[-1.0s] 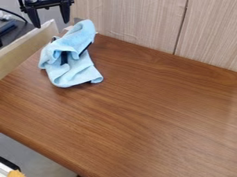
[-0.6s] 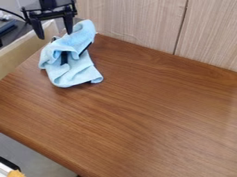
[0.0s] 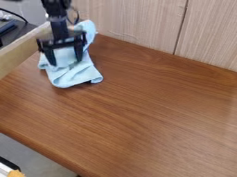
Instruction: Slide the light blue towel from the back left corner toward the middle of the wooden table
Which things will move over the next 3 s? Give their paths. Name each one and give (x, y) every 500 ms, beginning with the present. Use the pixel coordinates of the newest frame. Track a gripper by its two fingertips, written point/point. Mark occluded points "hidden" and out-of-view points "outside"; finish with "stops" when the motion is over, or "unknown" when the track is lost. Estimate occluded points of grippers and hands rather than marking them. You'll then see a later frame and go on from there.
light blue towel: (70, 58) (71, 61) (76, 70) (81, 80) (95, 107) (99, 116) (97, 113)
black robot gripper: (54, 66)/(80, 61) (54, 74)/(78, 70) (58, 85)/(83, 81) (62, 96)/(89, 93) (70, 119)/(99, 121) (71, 123)/(102, 127) (67, 108)/(99, 111)

